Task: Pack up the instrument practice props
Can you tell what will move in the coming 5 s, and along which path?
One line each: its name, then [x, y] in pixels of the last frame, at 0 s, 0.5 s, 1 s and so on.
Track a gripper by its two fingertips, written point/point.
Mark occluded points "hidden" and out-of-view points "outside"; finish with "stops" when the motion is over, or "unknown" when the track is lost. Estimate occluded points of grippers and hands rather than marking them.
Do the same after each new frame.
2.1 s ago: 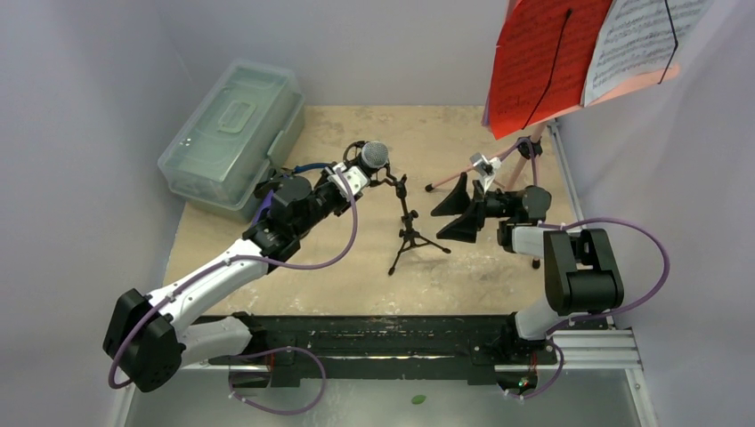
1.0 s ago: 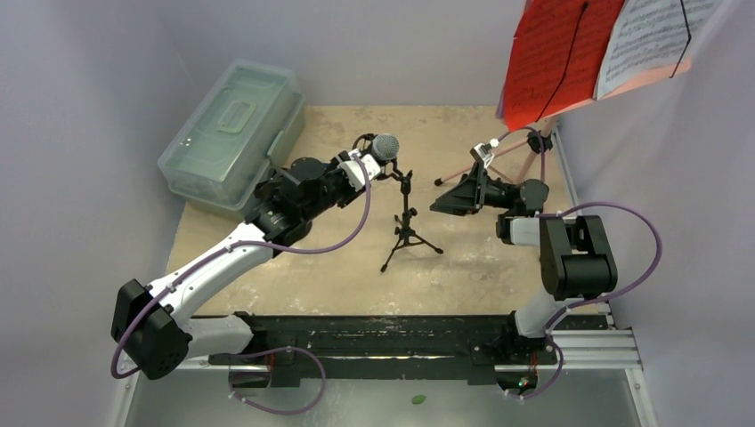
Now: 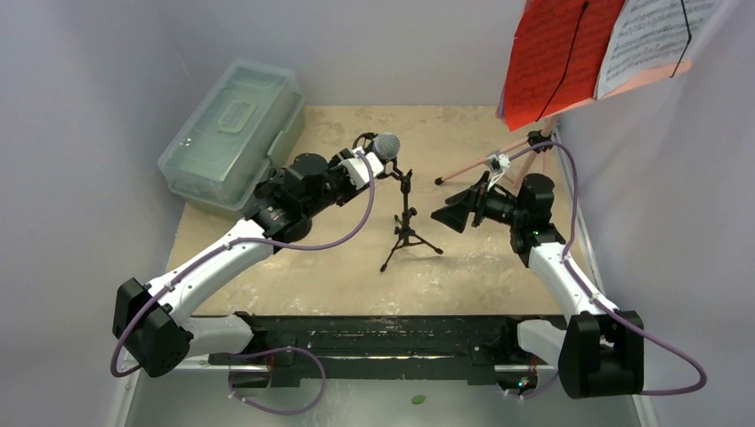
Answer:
black microphone with silver head: [365, 163] [375, 169] [375, 172] [374, 172] [374, 172] [374, 172] [374, 172] [379, 173] [386, 173] [399, 173] [404, 170]
black tripod mic stand with shock mount: [401, 203] [407, 207] [407, 209] [407, 209] [407, 209] [407, 209] [407, 209] [410, 210] [415, 212] [429, 211] [429, 206]
robot's left gripper: [353, 166]/[362, 177] [366, 171]/[373, 184] [360, 169]/[375, 191] [345, 170]/[370, 200] [330, 171]/[361, 206] [372, 135]/[394, 180] [390, 139]/[404, 178] [399, 151]/[404, 168] [409, 147]/[416, 169] [423, 148]/[429, 171] [428, 145]/[435, 168]
robot's right gripper: [432, 213]/[445, 199] [433, 220]/[446, 199] [433, 224]/[444, 201] [433, 225]/[444, 201] [433, 228]/[443, 203] [433, 230]/[443, 205] [433, 231]/[443, 205] [433, 232]/[442, 206] [433, 232]/[441, 206] [421, 232]/[429, 203] [423, 210]/[423, 208]

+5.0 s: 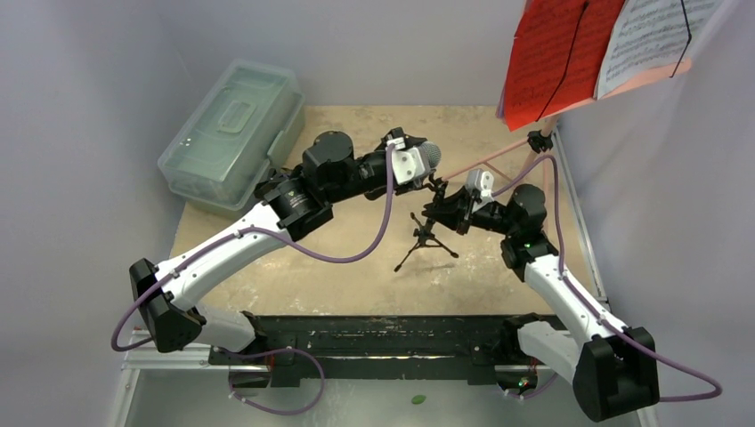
black microphone with silver head: [405, 170] [419, 169] [419, 170] hidden hidden hidden [445, 171] [473, 162] [452, 160] [402, 190] [342, 232]
black tripod mic stand with shock mount: [429, 205] [421, 202] [420, 204] [420, 203] [420, 201] [418, 203] [416, 208] [414, 207] [410, 206] [402, 210] [392, 216]
robot's left gripper: [429, 144]/[437, 168] [441, 144]/[447, 167] [432, 146]/[439, 169] [425, 148]/[434, 171] [427, 139]/[438, 161] [434, 145]/[442, 168] [462, 140]/[470, 165] [513, 129]/[521, 158] [505, 127]/[518, 161] [362, 129]/[382, 160] [350, 191]/[367, 211]
robot's right gripper: [422, 210]/[423, 207] [421, 203]/[422, 200] [418, 205]/[419, 202] [416, 206]/[417, 203] [415, 204]/[416, 202] [413, 207]/[414, 204] [410, 210]/[411, 207] [409, 211]/[410, 208] [408, 208]/[409, 205] [408, 210]/[409, 207] [409, 221]/[411, 211]

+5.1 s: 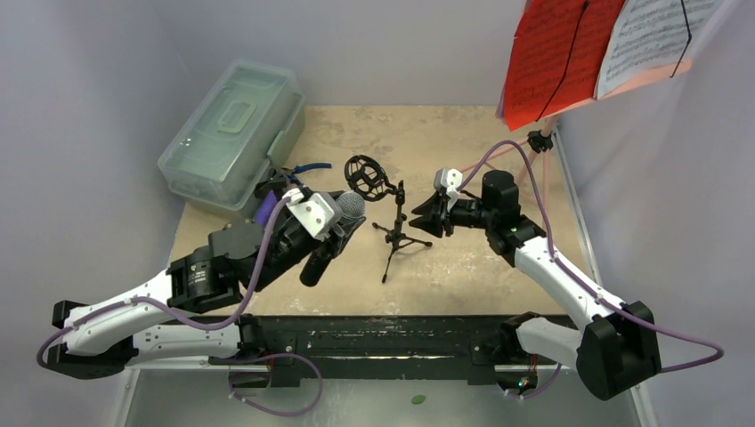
black microphone with silver head: [333, 238] [321, 259] [306, 254] [306, 245] [317, 238] [315, 237] stops
robot's left gripper: [347, 195]/[364, 215] [330, 219]/[347, 234] [307, 215]/[325, 223] [312, 206]/[327, 215] [326, 201]/[340, 209] [319, 194]/[341, 204] [321, 202]/[346, 212] [319, 226]/[345, 234] [319, 234]/[346, 240] [351, 246]/[371, 265] [366, 235]/[391, 254]
robot's right gripper: [409, 222]/[412, 211] [410, 235]/[416, 207] [413, 237]/[420, 208] [413, 237]/[421, 207] [414, 237]/[421, 208] [414, 238]/[421, 209] [414, 241]/[420, 211] stops

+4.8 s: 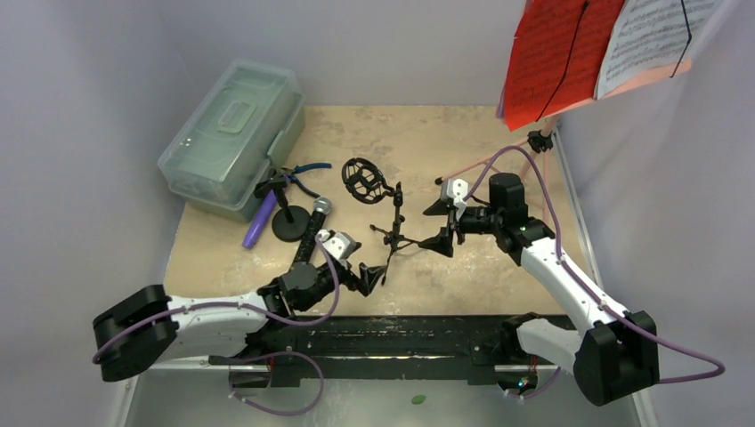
black tripod mic stand with shock mount: [388, 219] [388, 219] [388, 219] [388, 219] [389, 222] [387, 222] [399, 230] stops
robot's left gripper: [361, 244]/[386, 265] [378, 225]/[400, 241] [392, 220]/[403, 227] [395, 222]/[401, 226] [399, 231]/[404, 235] [396, 238]/[399, 243] [406, 253]/[408, 259] [406, 254]/[408, 260] [408, 256]/[410, 261] [412, 254]/[413, 260] [412, 247]/[414, 252]
robot's right gripper: [418, 243]/[423, 213] [418, 244]/[423, 213] [418, 244]/[423, 214] [418, 244]/[423, 214] [418, 247]/[421, 217] [417, 251]/[416, 228] [414, 252]/[413, 237] [413, 258]/[411, 248] [413, 260]/[412, 253] [416, 258]/[415, 250] [417, 249]/[417, 241]

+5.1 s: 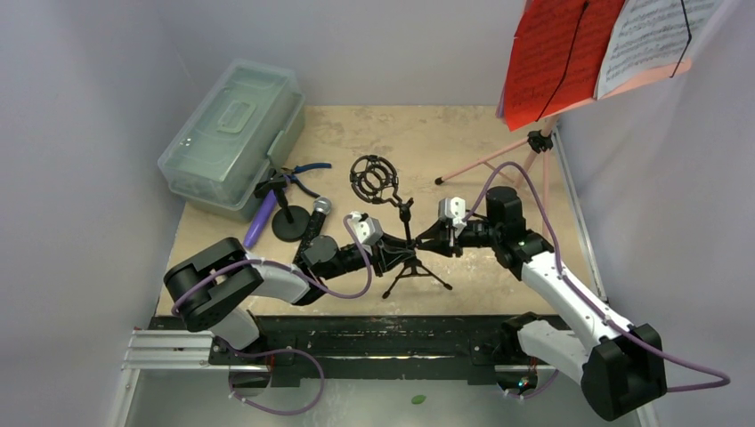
robot's left gripper: [412, 245]/[414, 249] [414, 248]/[416, 253] [418, 249]/[419, 254] [417, 244]/[418, 250] [407, 240]/[411, 252] [386, 238]/[399, 264] [398, 233]/[417, 262] [415, 232]/[424, 245] [422, 240]/[425, 246] [415, 240]/[417, 246] [419, 244]/[421, 250]
robot's right gripper: [417, 246]/[417, 238] [418, 249]/[418, 242] [420, 257]/[419, 240] [420, 267]/[415, 238] [420, 261]/[417, 233] [424, 255]/[423, 226] [426, 247]/[428, 221] [426, 247]/[428, 221] [427, 248]/[428, 222] [429, 260]/[426, 237] [423, 250]/[422, 234]

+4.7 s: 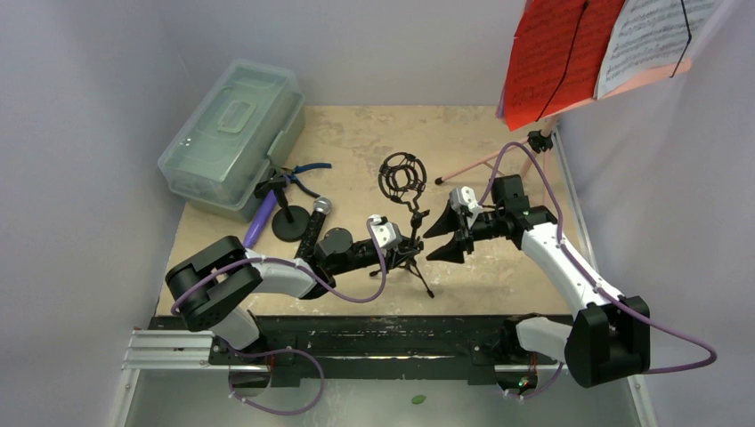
robot's right gripper: [426, 257]/[423, 236] [421, 250]/[420, 236] [419, 246]/[419, 244] [425, 253]/[425, 248] [421, 258]/[420, 232] [414, 244]/[414, 231] [412, 250]/[412, 238] [412, 252]/[412, 246] stops

